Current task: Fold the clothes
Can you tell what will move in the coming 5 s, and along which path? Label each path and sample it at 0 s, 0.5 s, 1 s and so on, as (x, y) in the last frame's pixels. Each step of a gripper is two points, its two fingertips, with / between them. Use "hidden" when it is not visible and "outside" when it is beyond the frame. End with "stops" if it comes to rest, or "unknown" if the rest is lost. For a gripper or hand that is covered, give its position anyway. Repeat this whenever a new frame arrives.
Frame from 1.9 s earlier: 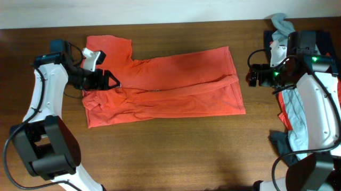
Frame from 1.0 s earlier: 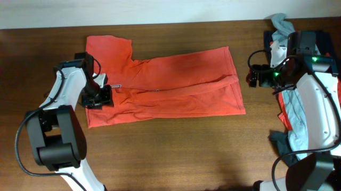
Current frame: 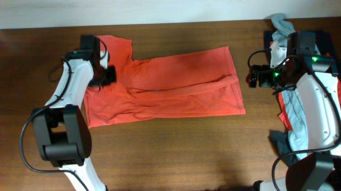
robot's left gripper: (110, 83)/(110, 83) (107, 71)/(120, 68) (111, 78)/(119, 77) (113, 68)/(122, 66) (82, 49)/(94, 45) (84, 58)/(95, 54) (80, 63)/(91, 58) (91, 61)/(92, 61) (95, 63)/(95, 63) (95, 65)/(95, 65) (95, 66)/(95, 66)
robot's right gripper: (247, 80)/(272, 82) (247, 80)/(272, 83) (247, 80)/(272, 83) (247, 81)/(272, 83) (247, 82)/(272, 84) (247, 82)/(272, 84) (247, 83)/(273, 85) (248, 80)/(273, 82) (233, 61)/(254, 60) (216, 56)/(235, 52) (217, 54)/(227, 51)

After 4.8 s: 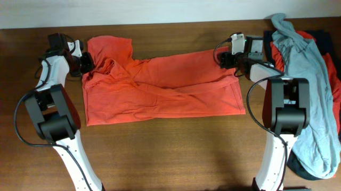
orange-red t-shirt: (158, 86) (158, 86) (160, 87) (163, 88) (166, 95) (166, 101) stops
robot's left gripper: (95, 66)/(95, 66) (95, 66)/(95, 66) (95, 61)/(95, 61) (91, 58)/(91, 58) (89, 76)/(89, 76) (89, 93)/(89, 93) (83, 99)/(91, 94) (96, 88)/(106, 84) (85, 81)/(100, 77) (103, 82)/(108, 81) (112, 66)/(112, 66)
robot's right gripper: (218, 55)/(233, 52) (220, 52)/(221, 52) (230, 57)/(230, 57) (238, 54)/(238, 54) (249, 74)/(249, 74) (251, 85)/(254, 86) (256, 92)/(259, 92) (245, 88)/(249, 89) stops

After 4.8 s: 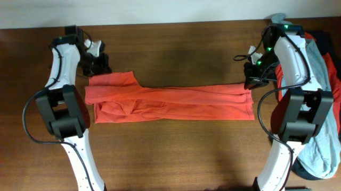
robot's left gripper: (112, 70)/(112, 70) (102, 75)/(111, 72) (112, 81)/(117, 81) (118, 70)/(118, 70) (104, 75)/(117, 73) (111, 82)/(111, 82) (120, 71)/(120, 71) (122, 87)/(122, 87) (120, 95)/(120, 95) (117, 107)/(121, 107) (129, 101)/(138, 100)

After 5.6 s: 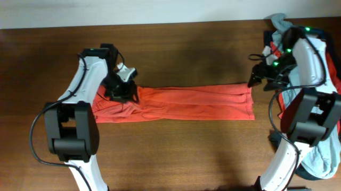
orange-red t-shirt: (170, 104) (170, 104) (170, 104) (178, 102) (183, 101) (170, 102) (169, 102) (168, 102) (169, 102) (171, 102) (152, 100)
robot's left gripper: (127, 102)/(138, 101) (107, 87)/(119, 87) (106, 87)/(119, 87) (105, 88)/(118, 87) (103, 88)/(116, 88) (103, 88)/(116, 88) (103, 88)/(116, 88) (102, 88)/(117, 88) (100, 91)/(121, 90) (112, 106)/(130, 103) (121, 107)/(121, 107)
robot's right gripper: (248, 87)/(264, 90) (240, 104)/(254, 108) (239, 106)/(242, 107) (248, 101)/(249, 101) (248, 89)/(248, 89) (206, 92)/(206, 92) (199, 95)/(199, 95) (190, 100)/(194, 98) (214, 80)/(220, 79) (228, 79)/(235, 78) (228, 79)/(235, 78)

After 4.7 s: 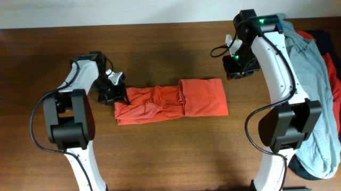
orange-red t-shirt: (172, 102) (139, 99) (96, 79) (123, 73) (129, 73) (132, 75) (135, 77) (135, 77) (136, 78) (134, 79) (132, 81)
robot's left gripper: (123, 105)/(130, 104) (91, 105)/(92, 104) (62, 73)/(64, 73) (106, 55)/(107, 55) (116, 51)/(118, 50) (129, 70)/(138, 70) (118, 75)/(128, 75) (122, 84)/(132, 82) (130, 90)/(131, 90) (119, 81)/(119, 81) (114, 92)/(115, 92)

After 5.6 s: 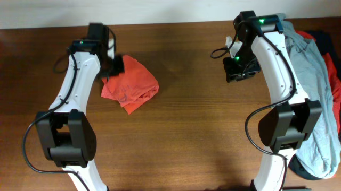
orange-red t-shirt: (131, 84) (131, 84) (131, 84) (131, 84) (133, 80) (124, 82) (116, 85) (105, 89) (87, 98) (68, 107) (56, 112)
robot's left gripper: (116, 72)/(117, 72) (125, 98)/(126, 98) (124, 94)/(125, 94) (101, 94)/(113, 87) (112, 84)/(123, 76) (118, 82)/(132, 72) (132, 76)/(133, 76) (75, 91)/(76, 90) (48, 116)/(48, 115) (49, 130)/(52, 116) (35, 98)/(41, 85)

